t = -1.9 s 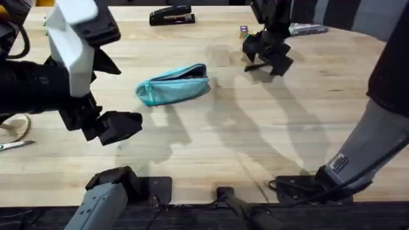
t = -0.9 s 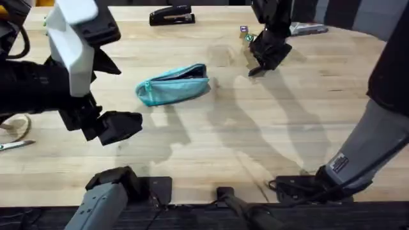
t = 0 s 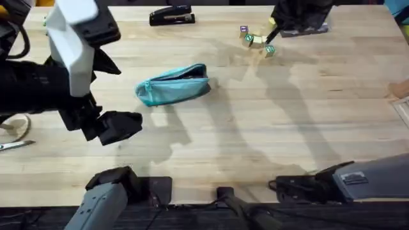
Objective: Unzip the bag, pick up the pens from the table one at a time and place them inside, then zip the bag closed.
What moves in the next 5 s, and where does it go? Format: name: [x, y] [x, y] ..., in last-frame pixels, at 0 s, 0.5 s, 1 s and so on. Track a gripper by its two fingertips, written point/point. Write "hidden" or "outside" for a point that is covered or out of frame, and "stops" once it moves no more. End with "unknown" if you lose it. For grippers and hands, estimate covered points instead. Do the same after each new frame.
black pen with blue accent: [275, 32] [260, 38] [245, 44] [229, 52] [212, 63] [196, 73] [186, 76] hidden hidden hidden hidden
robot's left gripper: [122, 74]/[143, 111] [122, 73]/[143, 111] [122, 74]/[143, 111] [122, 74]/[143, 111] [99, 67]/[121, 103] [94, 68]/[110, 98] [95, 66]/[110, 96] stops
robot's right gripper: [284, 23]/[284, 23] [273, 10]/[273, 10] [251, 34]/[251, 34] [228, 63]/[228, 63] [215, 68]/[215, 68] [204, 77]/[204, 77] [197, 76]/[197, 76] [184, 86]/[184, 86] [180, 100]/[168, 77] [183, 96]/[173, 68] [182, 84]/[184, 49]

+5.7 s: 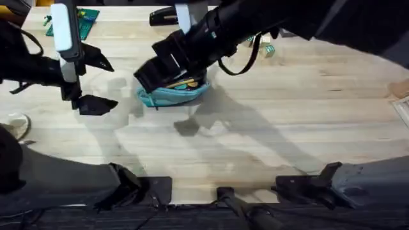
robot's left gripper: [115, 71]/[120, 101] [121, 75]/[125, 103] [121, 75]/[125, 102] [121, 75]/[125, 103] [121, 75]/[125, 103] [121, 75]/[125, 103] [121, 75]/[125, 103] [121, 75]/[125, 103] [121, 75]/[125, 103] [121, 75]/[125, 103] [124, 72]/[129, 100]
robot's right gripper: [147, 84]/[178, 68] [116, 92]/[162, 86] [115, 97]/[162, 92] [120, 100]/[161, 103] [128, 92]/[164, 96] [126, 84]/[160, 91] [141, 86]/[154, 90] [144, 87]/[154, 90] [149, 87]/[149, 87] [148, 82]/[148, 82] [151, 73]/[151, 73]

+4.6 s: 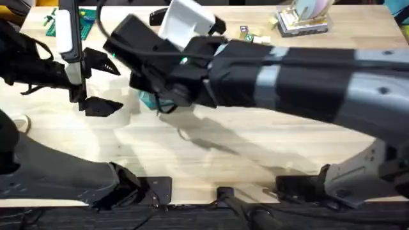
robot's left gripper: [121, 75]/[125, 103] [125, 69]/[131, 97] [144, 64]/[148, 92] [150, 69]/[154, 92] [151, 83]/[151, 84] [151, 84]/[151, 84] [151, 84]/[151, 84] [151, 84]/[151, 84] [149, 72]/[154, 96] [141, 84]/[142, 109] [125, 81]/[127, 108]
robot's right gripper: [149, 77]/[149, 77] [152, 72]/[152, 72] [153, 70]/[153, 70] [155, 68]/[155, 68] [180, 55]/[180, 55] [190, 45]/[190, 45] [198, 55]/[198, 55] [168, 82]/[199, 61] [168, 82]/[198, 60] [168, 82]/[198, 60] [160, 72]/[197, 62]

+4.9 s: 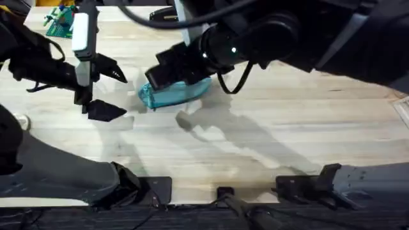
robot's left gripper: [128, 83]/[129, 110] [122, 80]/[125, 108] [122, 81]/[125, 108] [123, 79]/[127, 107] [127, 80]/[130, 106] [127, 79]/[131, 106] [128, 77]/[132, 104] [128, 77]/[132, 104] [132, 69]/[138, 96] [133, 70]/[140, 94] [148, 73]/[152, 96]
robot's right gripper: [164, 77]/[199, 62] [146, 83]/[185, 80] [130, 96]/[167, 91] [124, 94]/[159, 92] [129, 89]/[161, 92] [146, 92]/[156, 93] [151, 92]/[151, 92] [146, 84]/[146, 84] [146, 81]/[146, 81] [150, 76]/[150, 76] [155, 71]/[155, 71]

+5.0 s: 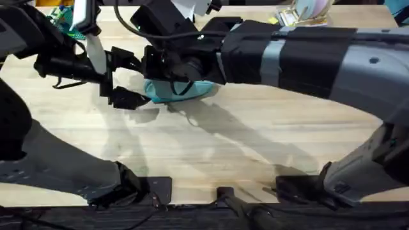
teal zippered pencil pouch: [179, 83] [179, 83] [181, 82] [183, 80] [186, 77] [187, 78] [189, 79] [183, 80] stops
robot's left gripper: [148, 73]/[152, 96] [156, 72]/[160, 90] [158, 82]/[158, 82] [160, 80]/[161, 80] [162, 78]/[162, 78] [162, 79]/[162, 79] [164, 78]/[164, 78] [158, 81]/[158, 81] [158, 80]/[158, 80] [155, 70]/[161, 91] [152, 63]/[159, 86]
robot's right gripper: [155, 71]/[155, 71] [155, 71]/[155, 71] [155, 71]/[155, 71] [177, 66]/[177, 66] [208, 50]/[208, 50] [224, 54]/[224, 54] [231, 60]/[231, 60] [246, 37]/[276, 42] [247, 33]/[284, 30] [243, 40]/[280, 35] [243, 40]/[280, 35]

